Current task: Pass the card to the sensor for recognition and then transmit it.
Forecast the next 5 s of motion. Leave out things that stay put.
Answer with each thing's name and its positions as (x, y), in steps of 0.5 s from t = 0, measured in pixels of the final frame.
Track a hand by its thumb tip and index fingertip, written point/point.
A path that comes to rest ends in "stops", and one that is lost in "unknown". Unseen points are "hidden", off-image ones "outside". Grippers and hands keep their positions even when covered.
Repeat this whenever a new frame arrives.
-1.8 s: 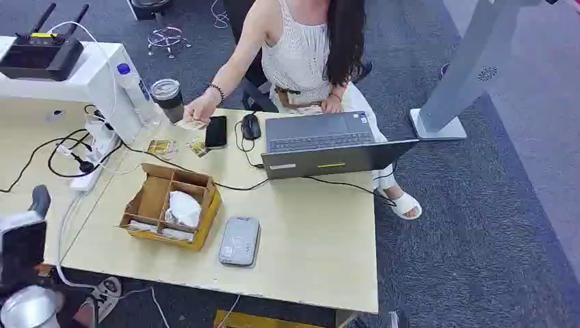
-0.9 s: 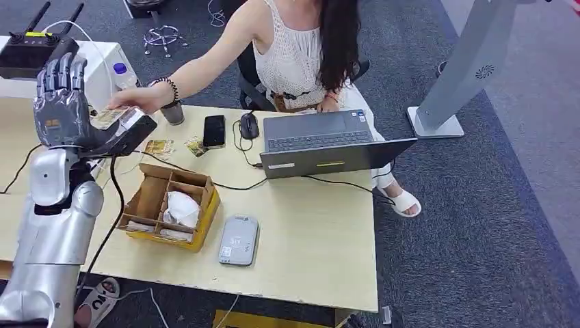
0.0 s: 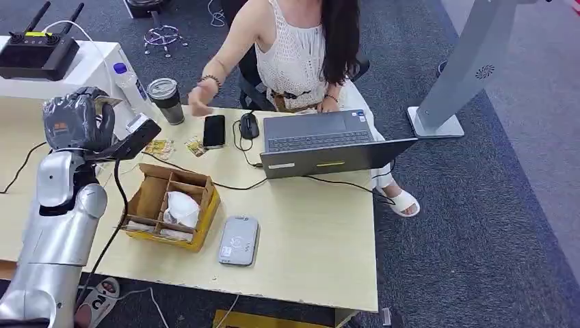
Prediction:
pale printed card: (108, 101) (142, 119) (200, 156) hidden hidden hidden hidden (174, 103) (170, 94) (189, 117) (219, 162)
robot hand: (108, 105)/(103, 92) (150, 124)/(147, 111) (209, 160)/(209, 150) (221, 189)/(221, 177) (233, 217)/(232, 205) (241, 231)/(240, 219) (210, 173)/(209, 161) (175, 108)/(171, 91) (170, 101)/(164, 68) (172, 107)/(164, 57) (181, 133)/(171, 75)
human hand on the left: (193, 102)/(196, 113) (247, 128)/(239, 133) (249, 127)/(241, 132) (248, 127)/(241, 132) (248, 127)/(240, 132) (247, 127)/(240, 131) (248, 126)/(241, 131) (241, 121)/(234, 126) (198, 96)/(193, 105) (193, 99)/(189, 110) (233, 123)/(224, 132)

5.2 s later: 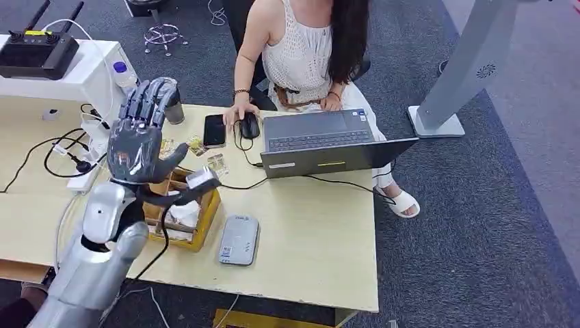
yellow printed card: hidden hidden hidden hidden hidden hidden hidden hidden (174, 236) (157, 192) (128, 101)
robot hand: (185, 147)/(172, 88) (197, 231)/(200, 182) (189, 273)/(197, 221) (179, 266)/(181, 216) (179, 260)/(178, 210) (178, 255)/(174, 205) (174, 244)/(171, 218) (170, 238)/(169, 226) (169, 236)/(169, 225) (153, 195)/(150, 186) (124, 104)/(123, 94)
human hand on the left: (242, 119)/(228, 126) (251, 127)/(242, 130) (251, 126)/(243, 130) (251, 126)/(243, 130) (234, 117)/(229, 121) (217, 109)/(215, 112) (217, 109)/(215, 113) (212, 108)/(216, 115) (213, 113)/(202, 112) (213, 117)/(203, 109) (193, 103)/(189, 114)

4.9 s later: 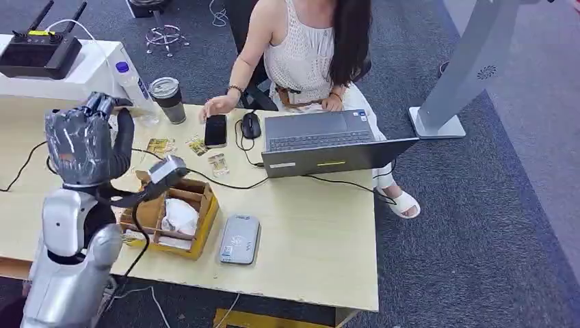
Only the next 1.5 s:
yellow printed card: (127, 108) (134, 75) (169, 115) (204, 154)
robot hand: (124, 111)/(122, 101) (125, 74)/(123, 64) (129, 88)/(114, 54) (132, 102)/(104, 44)
human hand on the left: (208, 112)/(201, 121) (134, 66)/(139, 87) (171, 105)/(168, 112) (208, 143)/(197, 138)

